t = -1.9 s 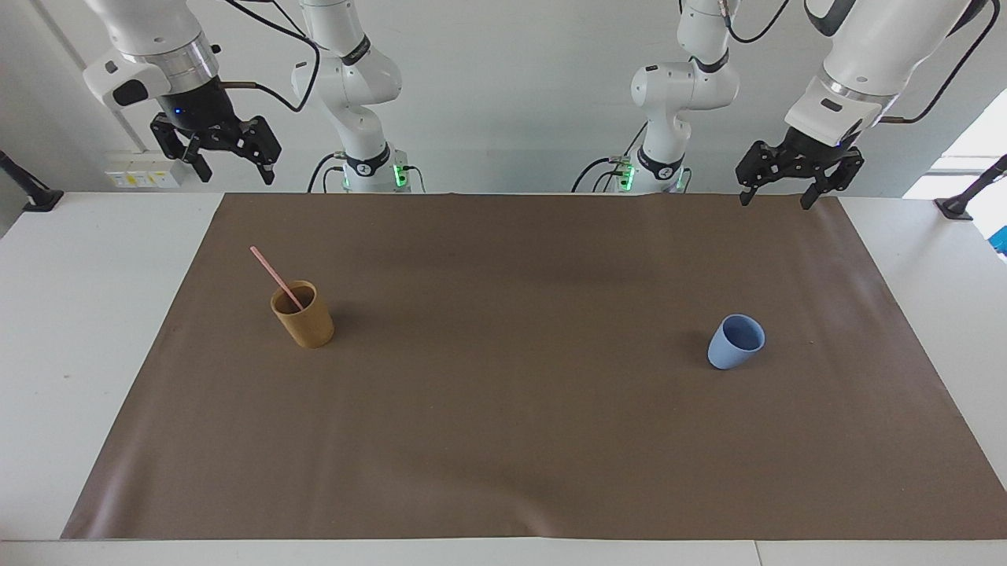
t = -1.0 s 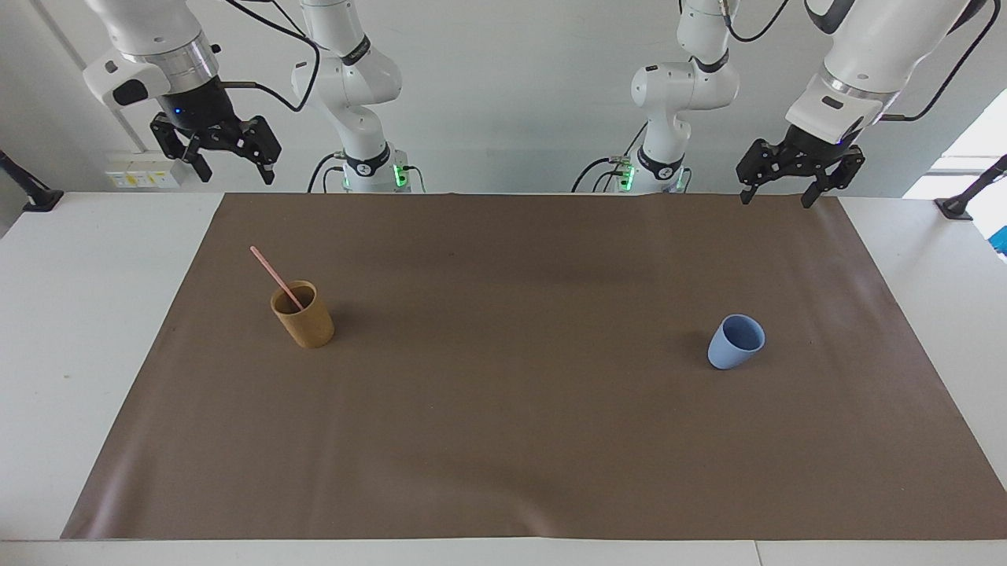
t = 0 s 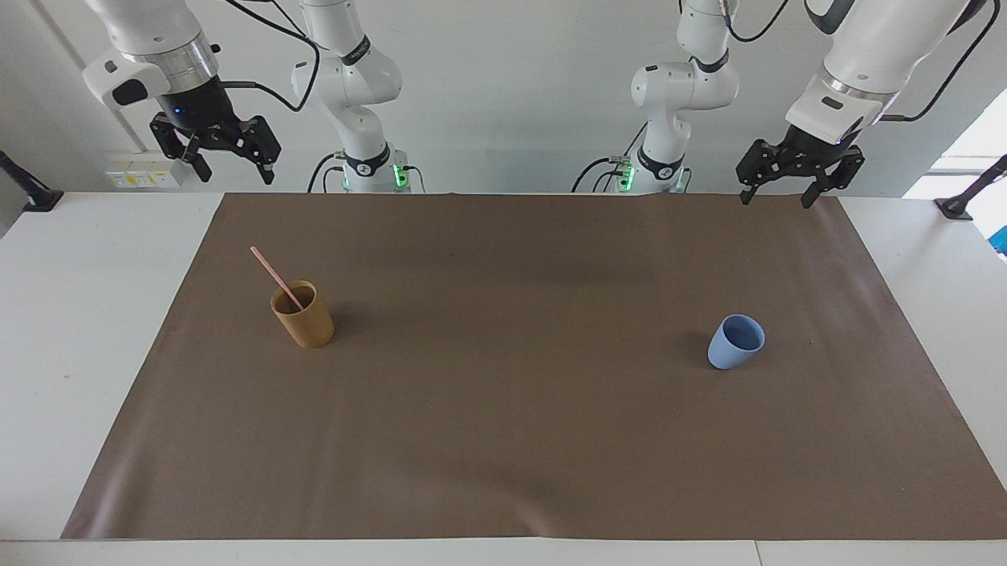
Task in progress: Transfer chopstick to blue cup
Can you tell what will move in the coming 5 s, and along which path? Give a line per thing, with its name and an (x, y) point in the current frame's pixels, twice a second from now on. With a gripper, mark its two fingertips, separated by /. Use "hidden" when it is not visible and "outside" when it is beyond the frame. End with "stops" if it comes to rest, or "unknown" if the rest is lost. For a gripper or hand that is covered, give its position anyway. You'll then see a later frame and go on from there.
robot's left gripper: (749, 200)/(806, 203) (749, 200)/(805, 203) (749, 200)/(805, 203) (749, 202)/(807, 204) (752, 205)/(810, 207) (753, 206)/(809, 209) (751, 206)/(808, 208) (751, 206)/(808, 208) (751, 206)/(808, 208) (770, 244)/(825, 246) (771, 304)/(821, 306)

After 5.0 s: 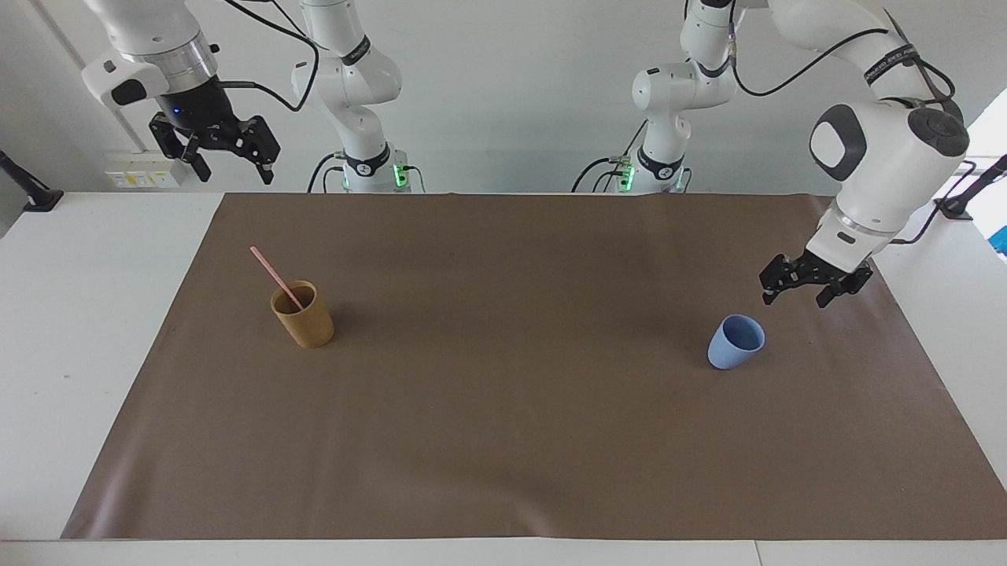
blue cup: (735, 341) (735, 341) (735, 341) (733, 339) (677, 330) (581, 310) (525, 295) (506, 290) stops
robot's left gripper: (772, 302)/(822, 304) (749, 328)/(796, 330) (745, 344)/(780, 346) (758, 346)/(761, 347) (711, 333)/(714, 333) (592, 311)/(595, 311) (535, 292)/(537, 292) (520, 293)/(525, 293) (516, 285)/(547, 285) (580, 255)/(628, 257) (695, 256)/(747, 256)

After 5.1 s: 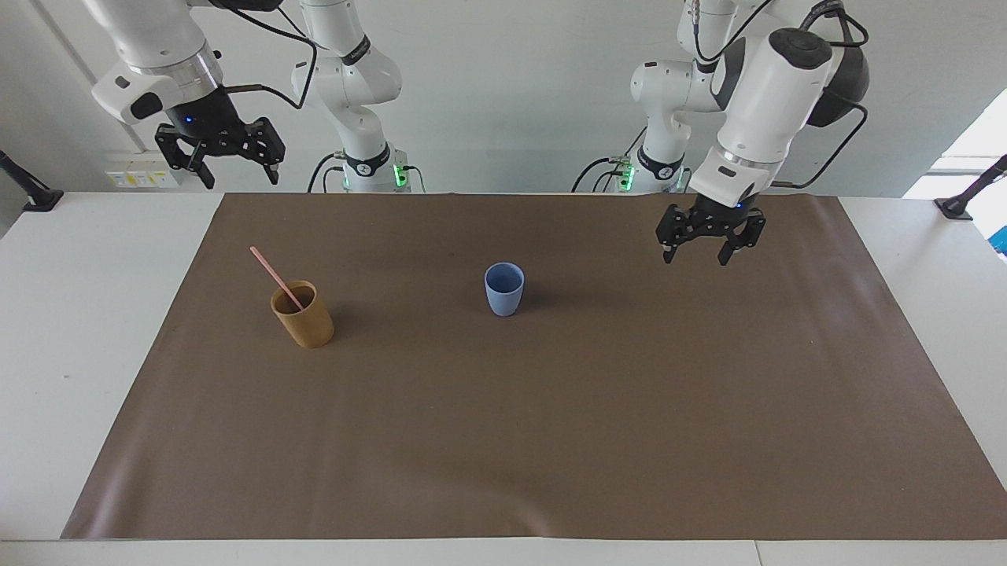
pink chopstick: (288, 291) (288, 291) (288, 291) (288, 291) (286, 278) (274, 257) (305, 212) (410, 196) (475, 195) (500, 227) (500, 250)
robot's left gripper: (721, 244)/(775, 245) (778, 204)/(836, 206) (774, 199)/(831, 201) stops
robot's right gripper: (223, 210)/(280, 195) (238, 258)/(282, 230) (247, 274)/(283, 244) (257, 265)/(270, 254) (259, 258)/(262, 255) (239, 221)/(243, 219) (280, 173)/(283, 171) (395, 151)/(399, 150) (467, 152)/(471, 151) (496, 183)/(499, 183) (496, 208)/(500, 207)

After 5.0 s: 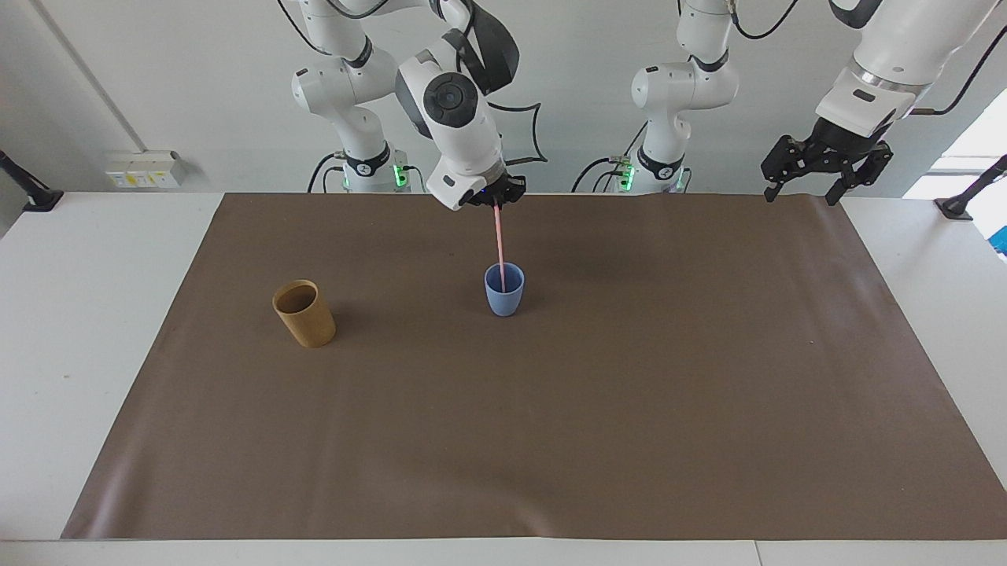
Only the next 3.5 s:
robot's right gripper: (496, 206)/(499, 206) (478, 227)/(501, 225) (434, 236)/(480, 234) (360, 237)/(411, 234) (296, 203)/(351, 200) (244, 169)/(304, 171) (203, 157)/(261, 162) (217, 162)/(275, 164)

